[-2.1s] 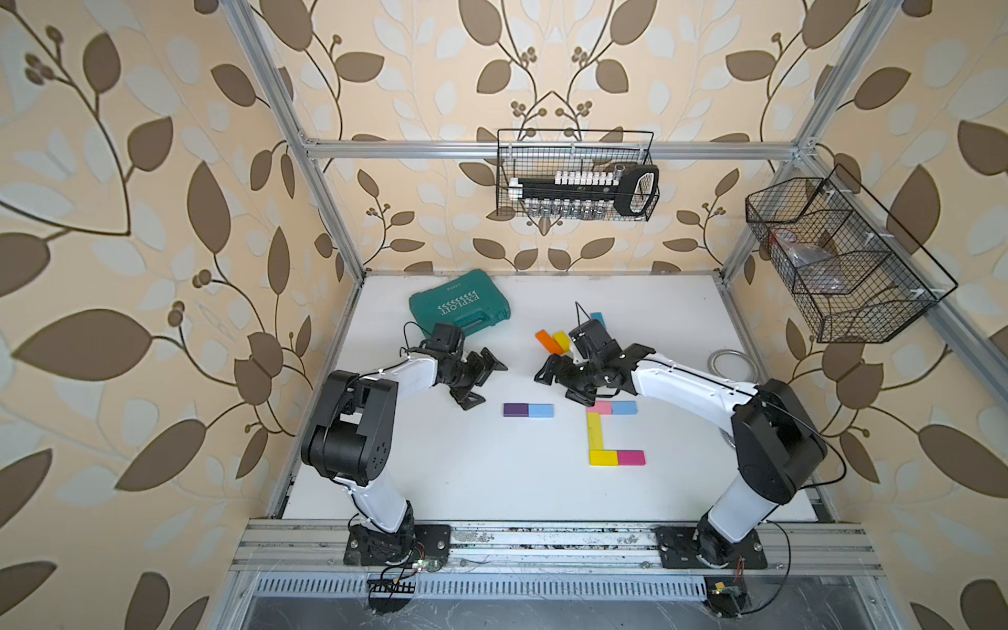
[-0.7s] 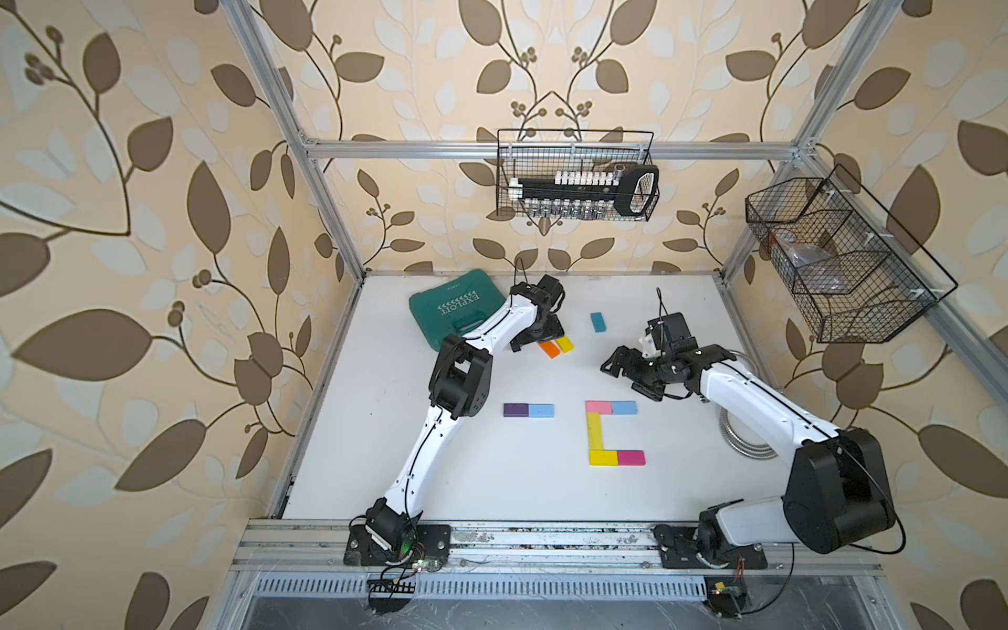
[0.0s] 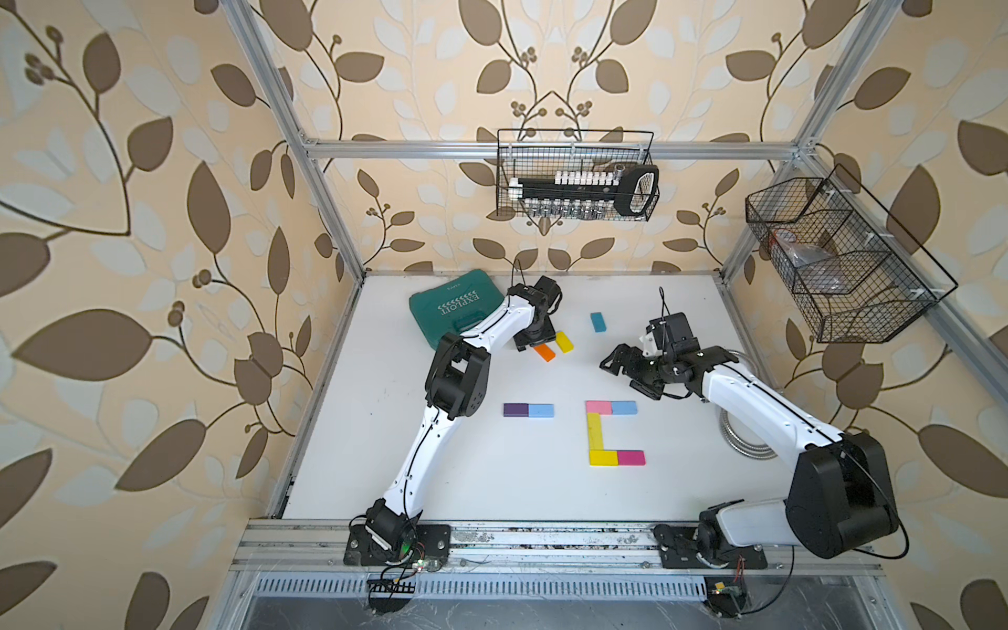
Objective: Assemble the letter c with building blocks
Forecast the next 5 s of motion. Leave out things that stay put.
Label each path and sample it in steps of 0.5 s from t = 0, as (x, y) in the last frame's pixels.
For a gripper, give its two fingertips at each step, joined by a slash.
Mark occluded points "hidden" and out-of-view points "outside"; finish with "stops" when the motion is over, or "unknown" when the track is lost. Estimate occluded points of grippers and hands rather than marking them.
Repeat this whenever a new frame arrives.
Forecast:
long orange block: (542, 348) (542, 348) (513, 382) (498, 428) (505, 454) (508, 452) (510, 447) (512, 442) stops
robot's left gripper: (527, 348)/(546, 341) (540, 346)/(545, 344) (521, 338)/(530, 337) (490, 435)/(501, 435) (501, 447)/(511, 447) (503, 449)/(513, 448) (507, 441)/(517, 441) (507, 437)/(517, 436) (505, 434)/(515, 434) (491, 435)/(522, 433) (490, 445)/(530, 437)
robot's right gripper: (602, 366)/(629, 384) (603, 363)/(629, 381) (589, 375)/(617, 388) (570, 420)/(604, 425) stops

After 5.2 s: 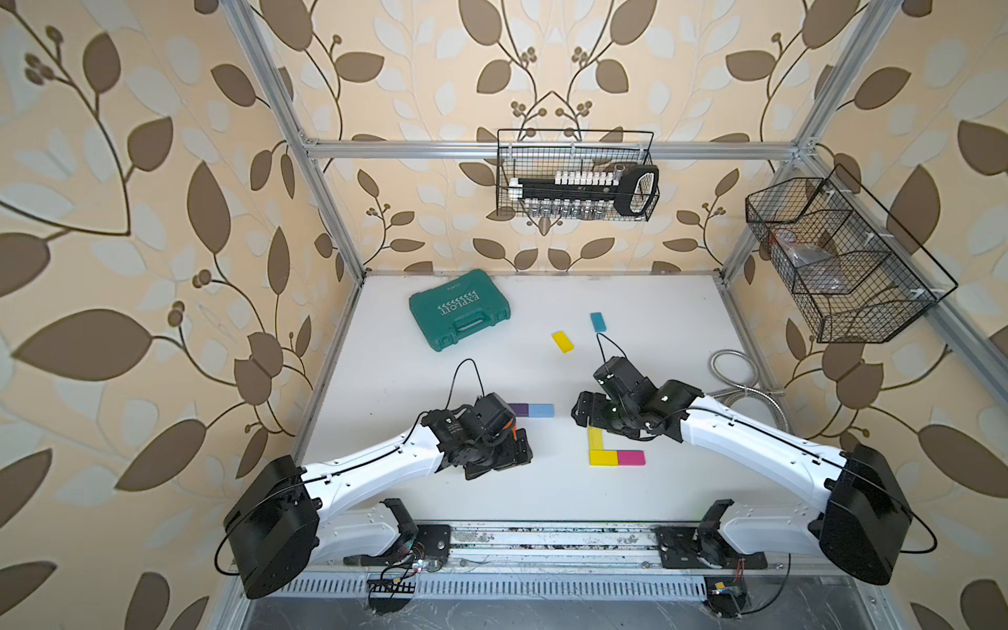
robot's left gripper: (491, 466)/(530, 454) (503, 468)/(536, 447) (509, 468)/(537, 440) (510, 467)/(537, 439) stops

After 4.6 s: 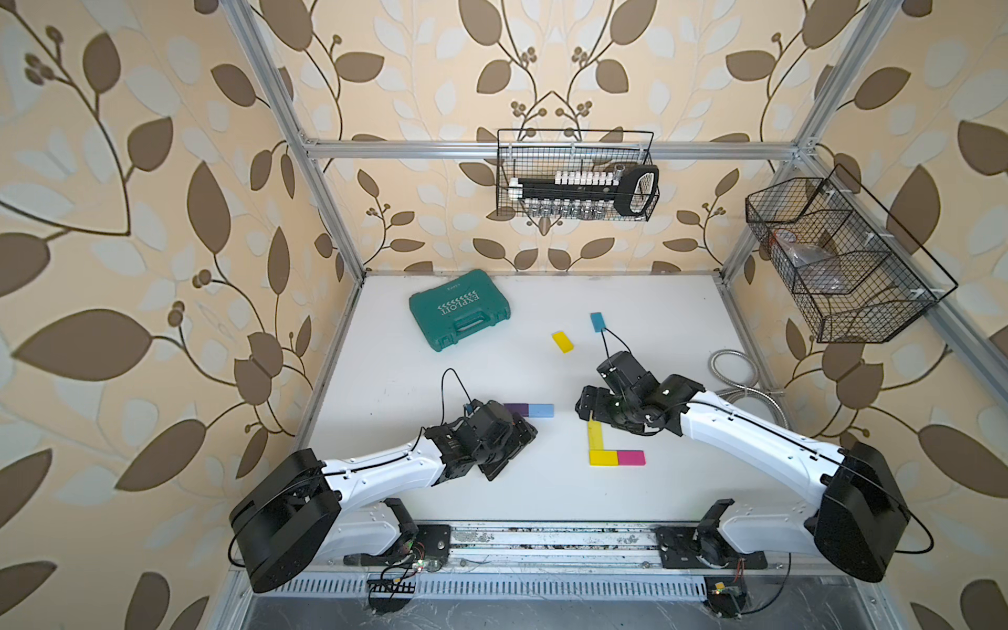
robot's left gripper: (507, 458)/(534, 430) (509, 459)/(537, 431) (511, 457)/(539, 430) (512, 456)/(540, 429) (513, 456)/(540, 429) (513, 456)/(540, 429) (515, 456)/(543, 429) (490, 416)/(516, 387) (466, 392)/(490, 363) stops
robot's right gripper: (578, 408)/(615, 418) (578, 408)/(614, 418) (578, 408)/(614, 418) (578, 408)/(614, 418) (578, 408)/(614, 418) (578, 408)/(614, 418) (578, 408)/(614, 418) (564, 404)/(599, 413) (515, 425)/(550, 432) (505, 416)/(537, 428) (505, 412)/(535, 426)

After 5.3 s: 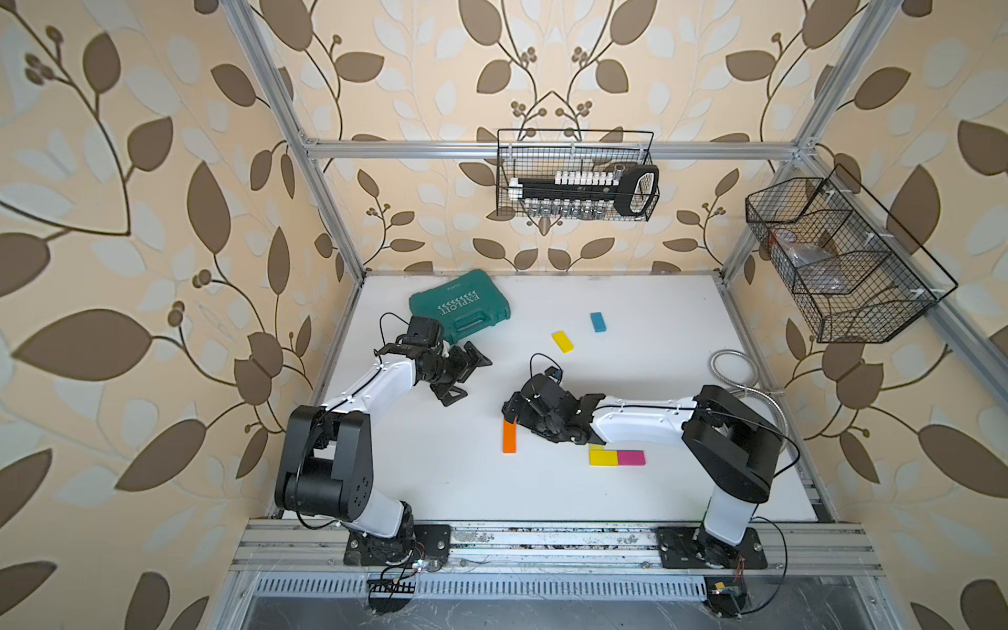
robot's left gripper: (467, 392)/(490, 363) (467, 392)/(490, 362) (467, 391)/(490, 362) (467, 391)/(490, 362) (468, 387)/(492, 360) (468, 389)/(492, 361) (468, 389)/(492, 361) (468, 388)/(492, 361) (479, 385)/(504, 360) (481, 366)/(507, 342) (477, 366)/(501, 341)
robot's right gripper: (505, 409)/(535, 424) (503, 404)/(532, 421) (505, 401)/(533, 419) (511, 405)/(540, 422) (538, 387)/(568, 403) (528, 396)/(558, 412) (524, 395)/(553, 410) (524, 394)/(553, 409) (553, 339)/(583, 353) (558, 329)/(586, 332) (549, 343)/(571, 339)

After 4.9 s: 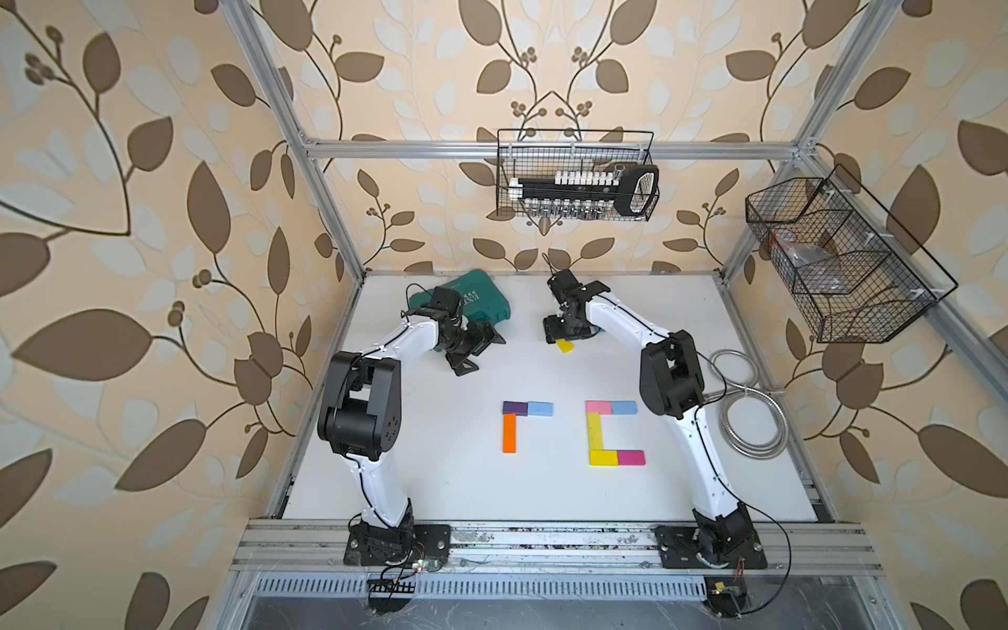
short yellow block: (562, 342) (562, 346) (539, 398) hidden hidden hidden hidden (517, 477) stops
robot's left gripper: (478, 366)/(503, 342) (474, 369)/(498, 343) (455, 372)/(480, 345) (434, 383)/(458, 352) (427, 389)/(448, 357) stops
robot's right gripper: (549, 339)/(573, 336) (560, 341)/(563, 340) (525, 379)/(532, 374) (523, 482)/(527, 473) (521, 491)/(524, 482) (515, 487)/(522, 469) (518, 492)/(533, 459) (522, 491)/(539, 457) (522, 483)/(540, 451) (521, 478)/(539, 447) (515, 478)/(542, 453)

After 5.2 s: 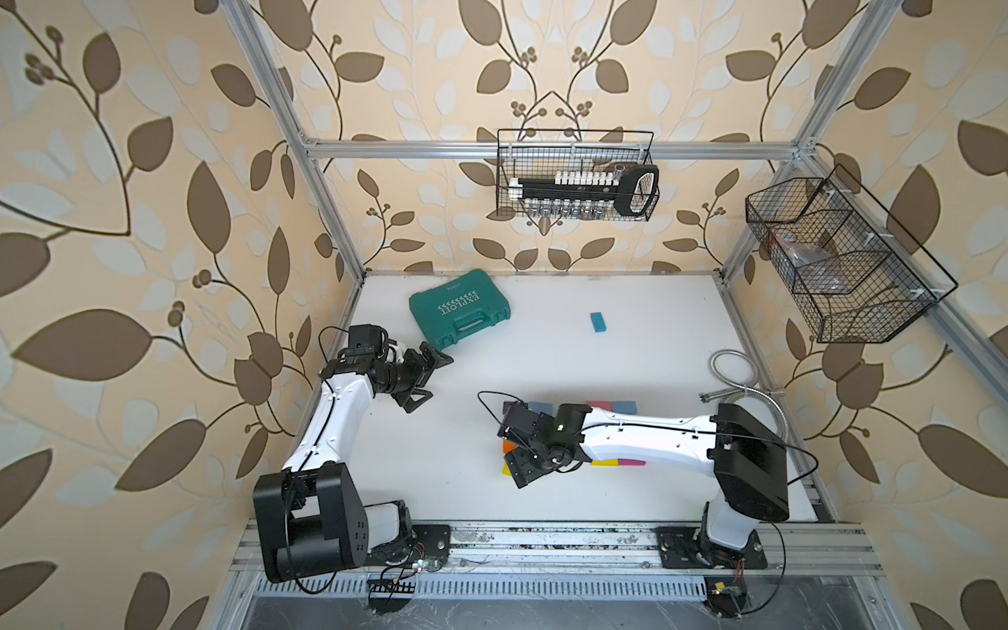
robot's left gripper: (432, 393)/(451, 360) (432, 393)/(451, 360) (431, 393)/(451, 360) (443, 405)/(464, 373) (480, 477)/(512, 453) (503, 495)/(538, 474) (514, 485)/(547, 463) (524, 484)/(554, 460) (513, 485)/(542, 458) stops
robot's right gripper: (514, 474)/(546, 458) (505, 476)/(539, 477) (495, 475)/(528, 479) (511, 467)/(544, 470) (595, 436)/(633, 447) (609, 436)/(649, 446) (604, 436)/(643, 445) stops

